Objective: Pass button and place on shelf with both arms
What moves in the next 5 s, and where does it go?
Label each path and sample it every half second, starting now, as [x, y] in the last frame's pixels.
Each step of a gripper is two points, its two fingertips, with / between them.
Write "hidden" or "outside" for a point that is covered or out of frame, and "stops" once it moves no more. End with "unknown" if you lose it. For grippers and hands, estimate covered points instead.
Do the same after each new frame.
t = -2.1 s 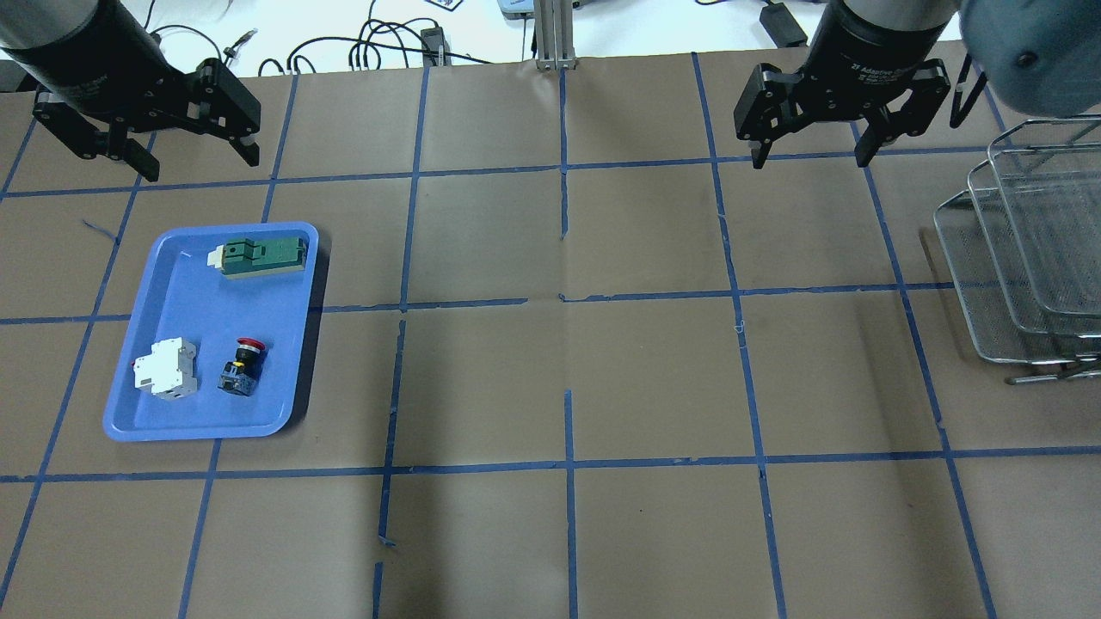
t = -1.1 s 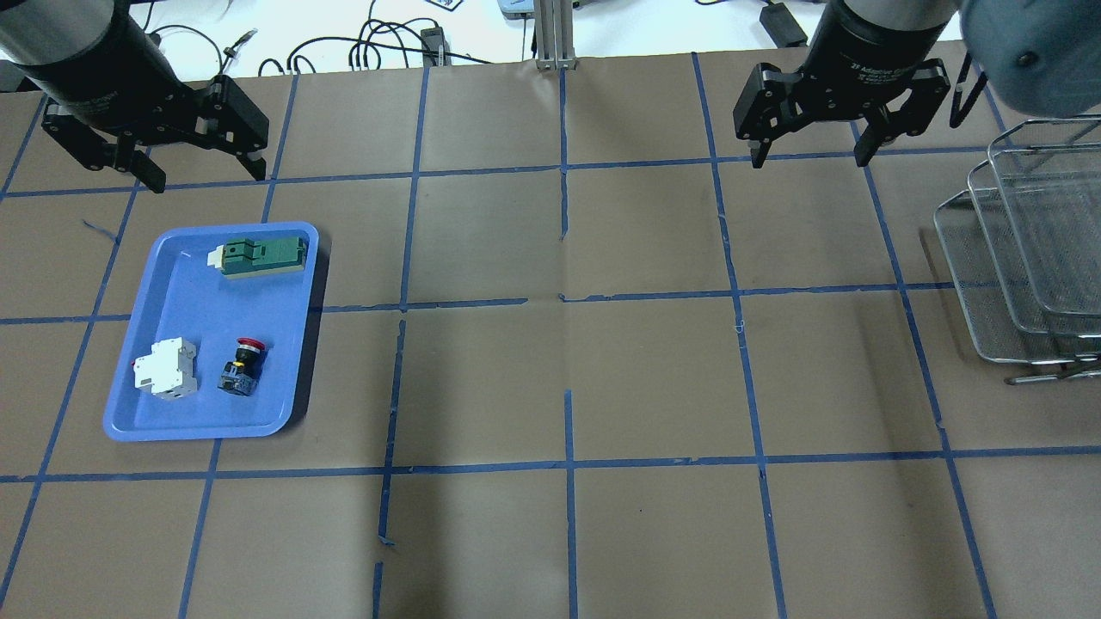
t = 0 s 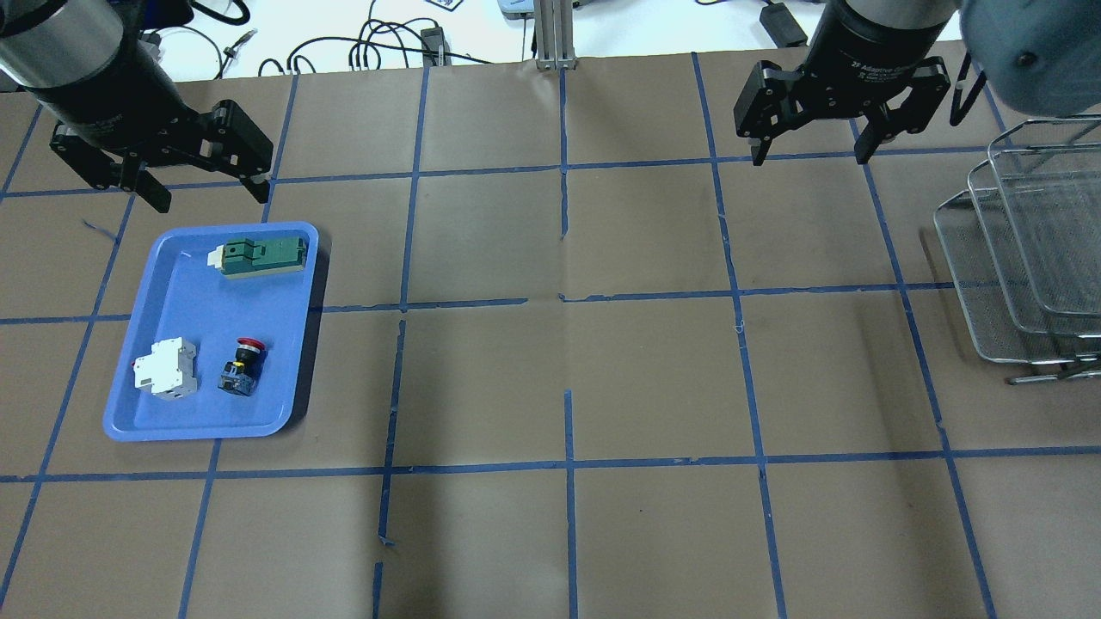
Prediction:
red-capped push button: [243, 365] [243, 365] [243, 365] [243, 365] [243, 365] [243, 365] [243, 365] [250, 347] [264, 317] [286, 284] [443, 200]
robot's left gripper: [173, 205]/[264, 197] [170, 209]/[261, 200] [166, 222]/[256, 216] [116, 284]/[185, 284] [180, 328]/[237, 335] [221, 342]/[274, 349] [218, 353]/[267, 361] [230, 356]/[250, 359] [229, 312]/[249, 312] [346, 261]/[363, 250] [511, 172]/[519, 148]
robot's right gripper: [761, 158]/[856, 157] [763, 156]/[858, 155] [764, 157]/[859, 156] [764, 158]/[859, 157] [764, 157]/[858, 156] [766, 157]/[861, 156] [771, 155]/[866, 154] [768, 154]/[864, 153] [767, 154]/[863, 153] [770, 153]/[866, 152] [803, 129]/[896, 140]

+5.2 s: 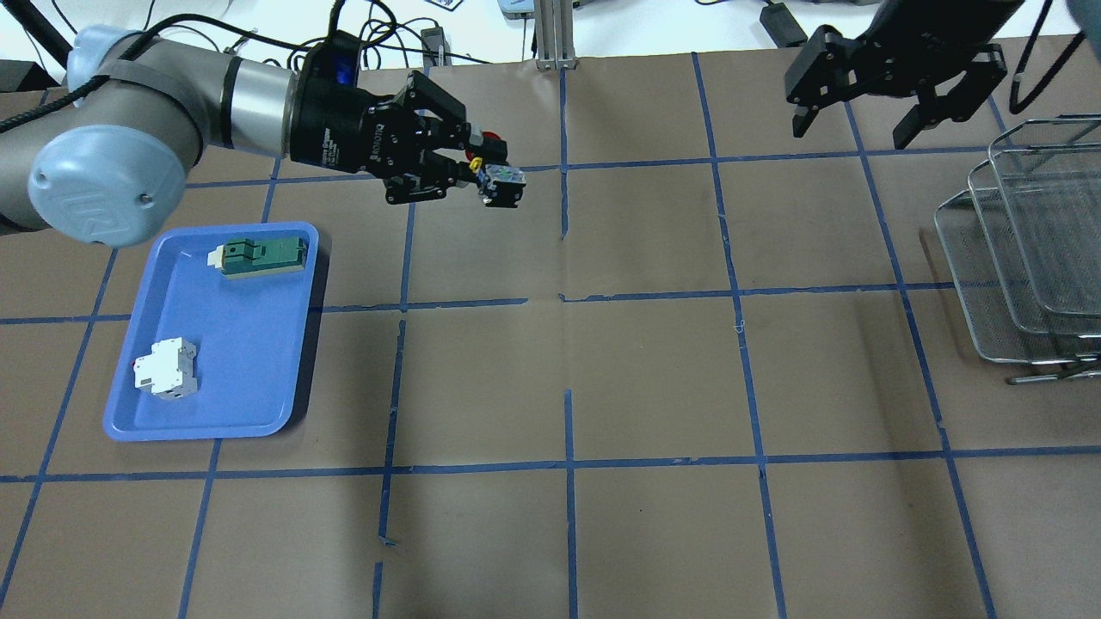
red-capped push button: [495, 172] [571, 131] [583, 134] stops
robot's left gripper: [552, 148]/[559, 121] [592, 132]/[593, 103] stops
robot's right gripper: [826, 117]/[915, 138] [849, 117]/[919, 170] [789, 111]/[838, 198] [734, 135]/[774, 225] [670, 92]/[696, 183] [661, 98]/[684, 186] [636, 117]/[659, 206] [601, 107]/[625, 197] [599, 103]/[623, 190] [599, 102]/[621, 187] [598, 87]/[617, 174]

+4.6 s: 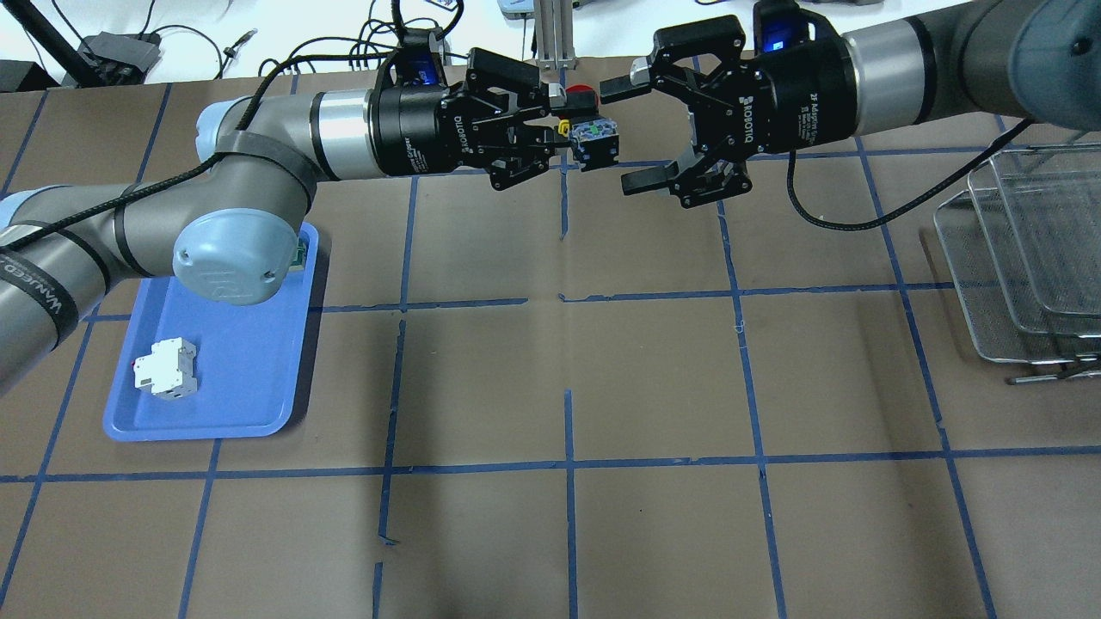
red-capped push button: [590, 129] [590, 129] [590, 129] [589, 128] [588, 127] [592, 129] [606, 138] [694, 189] [798, 219] hidden hidden
robot's left gripper: [601, 133]/[601, 105] [601, 132]/[600, 104] [601, 132]/[601, 104] [601, 132]/[601, 104] [601, 133]/[601, 105] [598, 134]/[598, 100] [580, 149]/[576, 67] [469, 158]/[477, 92] [337, 190]/[382, 153] [233, 165]/[309, 151] [211, 151]/[300, 141]
robot's right gripper: [598, 100]/[620, 184] [598, 87]/[618, 175] [598, 89]/[618, 174] [593, 104]/[608, 164] [592, 126]/[600, 157] [592, 126]/[601, 158] [595, 124]/[604, 155] [686, 189]/[701, 208] [892, 230]/[915, 236] outside outside

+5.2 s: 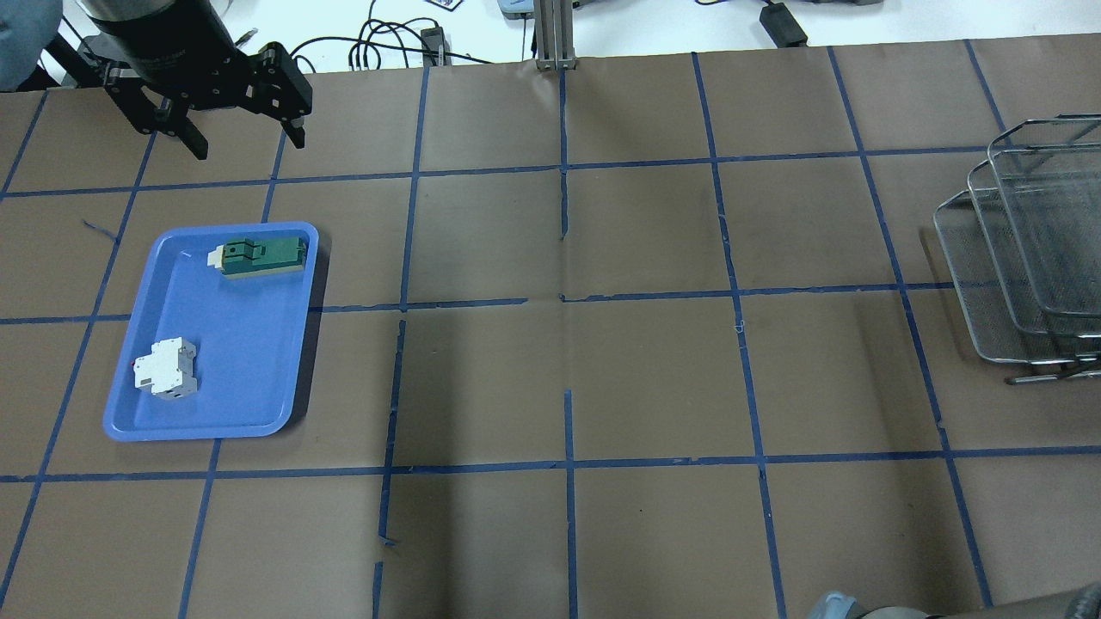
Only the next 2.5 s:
robot's right gripper: outside outside outside [1070, 191]/outside [925, 190]/[1027, 184] [813, 166]/[911, 162]

